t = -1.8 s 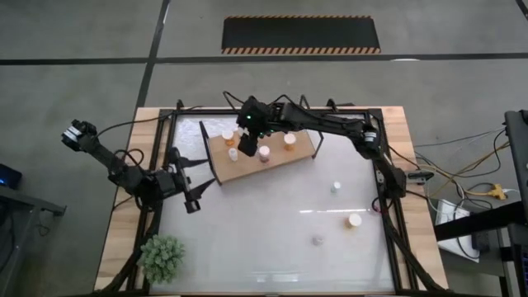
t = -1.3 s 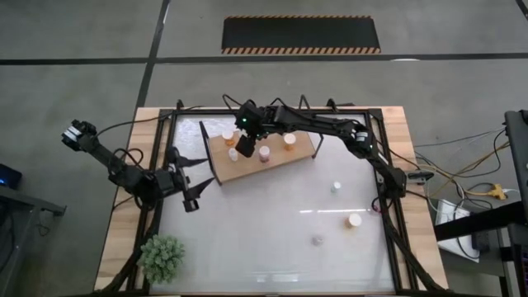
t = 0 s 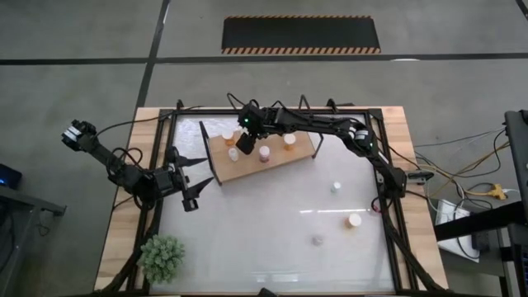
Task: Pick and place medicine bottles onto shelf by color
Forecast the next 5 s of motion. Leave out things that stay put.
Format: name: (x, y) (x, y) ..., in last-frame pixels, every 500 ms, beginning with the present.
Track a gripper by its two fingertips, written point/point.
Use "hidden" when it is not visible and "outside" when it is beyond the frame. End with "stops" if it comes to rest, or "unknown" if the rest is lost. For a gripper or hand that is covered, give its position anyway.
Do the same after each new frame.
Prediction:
robot's left gripper: (207, 160)/(213, 176) (207, 160)/(213, 176) (207, 159)/(213, 176) (207, 159)/(213, 176) (207, 159)/(213, 176) (207, 159)/(213, 176) (206, 159)/(212, 176) (206, 159)/(212, 176) (207, 161)/(212, 178) (216, 174)/(219, 192) (227, 181)/(231, 199)
robot's right gripper: (242, 135)/(248, 127) (243, 136)/(248, 128) (243, 136)/(248, 128) (243, 137)/(250, 127) (244, 131)/(246, 127) (244, 132)/(244, 132) (242, 131)/(242, 131) (242, 128)/(242, 128) (246, 131)/(246, 131) (264, 175)/(264, 175) (291, 199)/(291, 199)

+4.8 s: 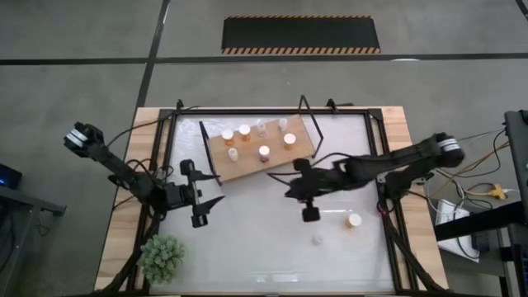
small clear bottle: (318, 240) (318, 240) (318, 240) (318, 240) (318, 240) (318, 240) (318, 240) (314, 235) (296, 215) (278, 196) (263, 178)
robot's left gripper: (220, 177)/(224, 195) (245, 188)/(250, 207) (290, 202)/(292, 219) (315, 219)/(315, 235) (322, 228)/(322, 243) (322, 229)/(322, 245) (323, 230)/(322, 247) (322, 233)/(322, 243) (322, 235)/(322, 242) (304, 208)/(306, 215) (258, 175)/(264, 178)
robot's right gripper: (283, 195)/(283, 195) (301, 197)/(301, 197) (314, 191)/(314, 191) stops

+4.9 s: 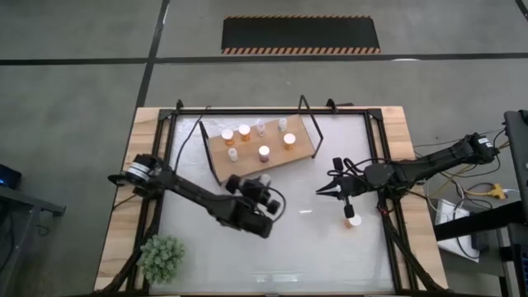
small clear bottle: (264, 181) (257, 168) (249, 155) (249, 156) (249, 156) hidden hidden (248, 157) (248, 157) hidden hidden
robot's left gripper: (264, 177)/(270, 181) (250, 161)/(256, 164) (247, 152)/(253, 154) (247, 153)/(253, 155) (245, 153)/(253, 155) (244, 154)/(257, 159) (244, 145)/(255, 153) (233, 146)/(236, 149) (233, 146)/(234, 146) (234, 152)/(234, 152) (235, 152)/(235, 152)

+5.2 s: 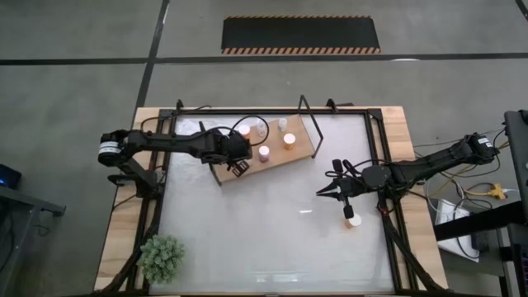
robot's left gripper: (233, 151)/(233, 151) (234, 154)/(234, 155) (234, 154)/(234, 154) (237, 141)/(237, 141) (232, 144)/(232, 145) (234, 150)/(234, 150) (238, 146)/(239, 146) (268, 169)/(268, 169) (263, 186)/(263, 186) (252, 180)/(252, 180) (244, 176)/(244, 177)
robot's right gripper: (316, 194)/(316, 194) (316, 194)/(316, 194) (316, 194)/(316, 194) (316, 195)/(316, 195) (316, 195)/(316, 195) (316, 195)/(316, 195) (316, 195)/(316, 195) (317, 193)/(317, 193) (331, 174)/(331, 174) (330, 183)/(338, 176) (330, 191)/(338, 183)

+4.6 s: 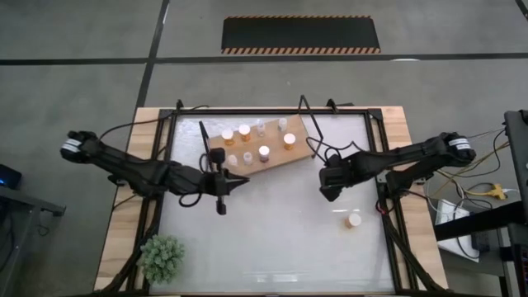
robot's left gripper: (249, 179)/(249, 179) (244, 177)/(244, 177) (244, 177)/(244, 178) (244, 179)/(244, 179) (243, 179)/(243, 179) (239, 178)/(239, 178) (225, 167)/(225, 168) stops
robot's right gripper: (330, 186)/(339, 177) (329, 192)/(337, 184) (330, 190)/(334, 186) (327, 203)/(331, 198) (297, 196)/(299, 191) (271, 154)/(272, 149) (273, 133)/(274, 129) (273, 132)/(274, 127) (272, 132)/(273, 127) (271, 134)/(274, 125) (270, 150)/(273, 142)

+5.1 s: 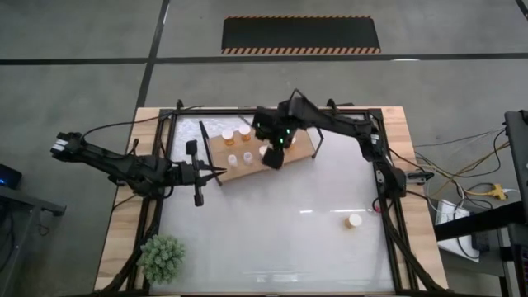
robot's right gripper: (271, 156)/(274, 147) (286, 195)/(290, 184) (327, 204)/(339, 194) (344, 220)/(359, 215) (346, 226)/(361, 221) (346, 227)/(357, 222) (337, 229)/(346, 224) (304, 216)/(311, 208) (282, 175)/(286, 166) (279, 157)/(283, 149) (283, 150)/(287, 142)

